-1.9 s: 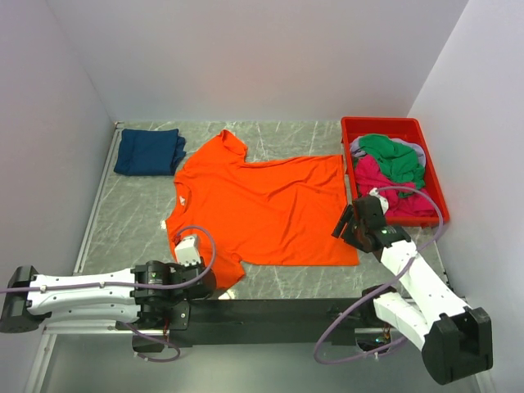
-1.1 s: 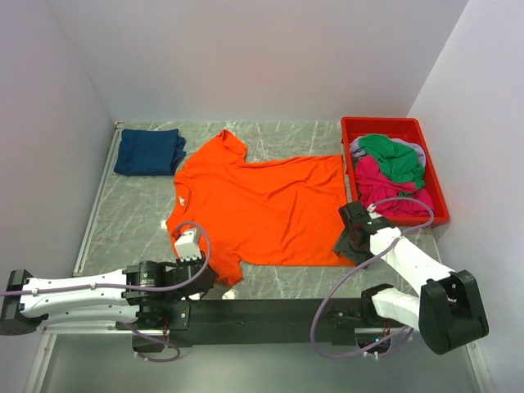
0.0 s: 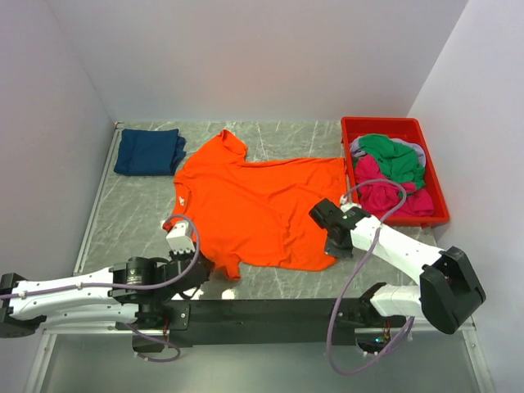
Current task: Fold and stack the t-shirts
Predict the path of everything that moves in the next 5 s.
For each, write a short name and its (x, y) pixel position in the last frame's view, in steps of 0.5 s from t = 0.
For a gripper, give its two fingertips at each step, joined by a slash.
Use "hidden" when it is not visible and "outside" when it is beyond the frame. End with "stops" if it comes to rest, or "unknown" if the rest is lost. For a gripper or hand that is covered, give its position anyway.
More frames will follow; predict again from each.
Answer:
orange t-shirt: (254, 209) (256, 205) (258, 198) (259, 195) (258, 192) stops
robot's left gripper: (212, 263)/(212, 263) (212, 223)/(212, 223) (217, 201)/(217, 201) (213, 186)/(213, 186) (208, 180)/(208, 180) (207, 172)/(207, 172) (204, 168)/(204, 168) (202, 166)/(202, 166) (178, 167)/(204, 161) (154, 216)/(176, 202) (165, 228)/(178, 216)
robot's right gripper: (337, 256)/(337, 256) (325, 238)/(325, 238) (327, 213)/(327, 213) (330, 203)/(330, 203) (330, 199)/(330, 199) (333, 197)/(333, 197) (337, 195)/(337, 195) (338, 195)/(338, 195) (330, 190)/(340, 190) (322, 192)/(338, 194) (319, 202)/(335, 204)

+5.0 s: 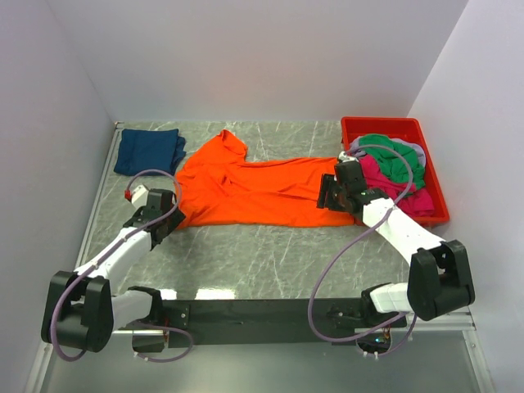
robot's left gripper: (165, 229)/(178, 216) (171, 228)/(172, 226) (168, 226)/(168, 226) (159, 225)/(159, 225) (161, 221)/(161, 221) (163, 220)/(163, 220) (165, 222)/(168, 218) (169, 220)/(186, 206) (186, 225)/(204, 211) (162, 226)/(177, 207) (155, 222)/(171, 203)
robot's right gripper: (319, 202)/(335, 204) (319, 203)/(335, 205) (320, 206)/(336, 209) (324, 212)/(340, 216) (330, 223)/(347, 228) (344, 227)/(344, 227) (351, 229)/(351, 229) (351, 230)/(351, 230) (350, 230)/(350, 230) (342, 232)/(342, 232) (338, 238)/(338, 238)

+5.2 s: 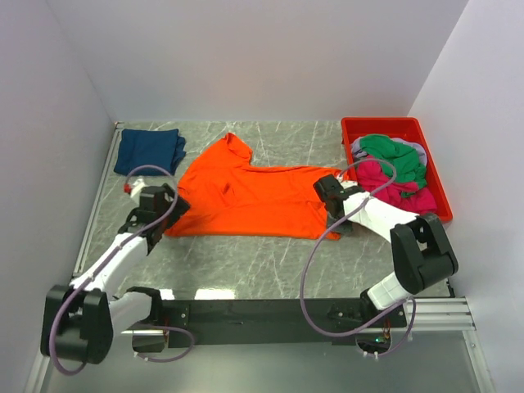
robot's left gripper: (169, 219)/(187, 203) (192, 219)/(212, 204) (182, 222)/(202, 206) (171, 224)/(191, 207) (174, 206)/(195, 190) (196, 209)/(217, 196) (195, 199)/(216, 186) (195, 198)/(215, 184) (192, 199)/(211, 183) (191, 198)/(209, 182) (189, 197)/(207, 181)
robot's right gripper: (341, 232)/(341, 232) (348, 231)/(348, 231) (320, 213)/(336, 215) (281, 223)/(296, 222) (278, 227)/(292, 226) (279, 231)/(293, 229) (233, 194)/(243, 192) (230, 202)/(238, 200) (226, 199)/(233, 198) (227, 195)/(230, 195) (230, 194)/(230, 194)

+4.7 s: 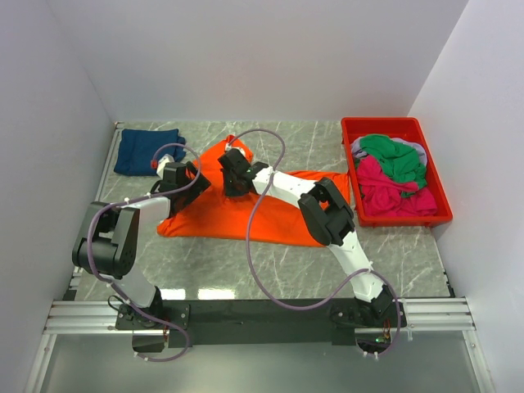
orange t-shirt: (251, 201) (251, 201) (251, 201) (251, 201) (252, 201) (252, 203) (248, 213) (245, 227) (244, 233) stops
robot's left gripper: (190, 198)/(208, 182) (188, 197)/(205, 181) (188, 196)/(205, 180) (184, 195)/(202, 179) (202, 192)/(223, 179) (211, 208)/(232, 198) (202, 224)/(223, 213) (197, 245)/(218, 231) (192, 220)/(215, 205) (197, 179)/(218, 169) (199, 175)/(218, 166)
robot's right gripper: (228, 195)/(228, 195) (234, 194)/(234, 194) (236, 192)/(236, 192) (240, 186)/(251, 185) (259, 197)/(271, 196) (272, 222)/(285, 221) (270, 235)/(283, 234) (268, 250)/(280, 248) (278, 253)/(293, 250) (292, 208)/(308, 209) (293, 207)/(309, 208)

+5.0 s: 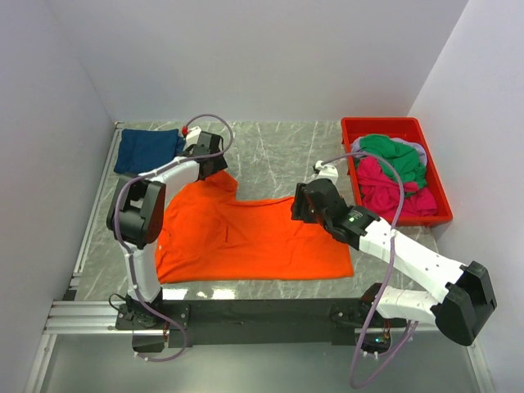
robot's left gripper: (199, 175)/(218, 166) (200, 173)/(217, 164) (208, 168)/(215, 164) (211, 166)/(212, 166) (210, 169)/(210, 169) (209, 164)/(209, 164) (207, 171)/(207, 171) (202, 171)/(202, 171) stops
robot's right gripper: (293, 207)/(309, 208) (293, 213)/(308, 214) (292, 214)/(308, 214) (292, 215)/(307, 215) (304, 205)/(320, 207) (321, 188)/(335, 191) (328, 184)/(341, 188) (329, 190)/(340, 192) (336, 196)/(336, 196) (339, 200)/(339, 200) (339, 197)/(348, 199)

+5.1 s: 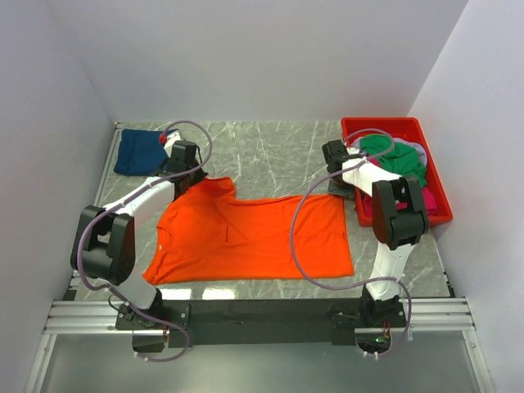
orange t-shirt: (244, 236) (244, 236) (245, 238) (246, 240) (247, 242) (248, 244) stops
robot's left gripper: (200, 174)/(200, 174) (200, 174)/(200, 174) (196, 179)/(196, 179) (184, 195)/(184, 195) (178, 217)/(178, 217) (184, 229)/(184, 229) (179, 237)/(179, 237) (180, 240)/(180, 240) (179, 243)/(179, 243) (178, 243)/(178, 243) (179, 248)/(184, 243)
robot's right gripper: (339, 195)/(348, 197) (341, 196)/(342, 196) (339, 197)/(339, 197) (342, 210)/(342, 210) (343, 212)/(343, 212) (347, 215)/(347, 215) (346, 216)/(346, 216) (346, 221)/(346, 221) (347, 224)/(347, 224) (343, 229)/(357, 233) (329, 227)/(343, 229)

